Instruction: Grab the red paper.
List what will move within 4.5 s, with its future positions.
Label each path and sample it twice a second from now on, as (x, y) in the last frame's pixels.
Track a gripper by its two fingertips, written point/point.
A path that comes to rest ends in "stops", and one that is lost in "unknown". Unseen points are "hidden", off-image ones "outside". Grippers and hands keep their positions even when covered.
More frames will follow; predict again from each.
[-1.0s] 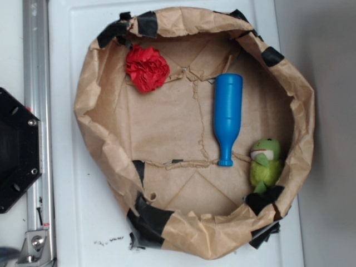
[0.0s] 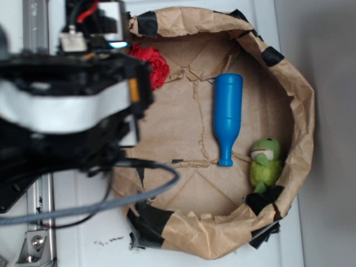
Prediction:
crumpled red paper: (147, 68) hidden hidden hidden hidden (147, 68) (147, 68) (147, 68) hidden (131, 80)
black robot gripper: (123, 136)/(114, 33) (136, 132)/(126, 35) (148, 128)/(139, 36) (154, 129)/(145, 41) (156, 133)/(149, 49) (155, 133)/(152, 56) (145, 117)/(157, 55) (137, 103)/(161, 54) (135, 92)/(157, 53) (127, 103)/(149, 58)

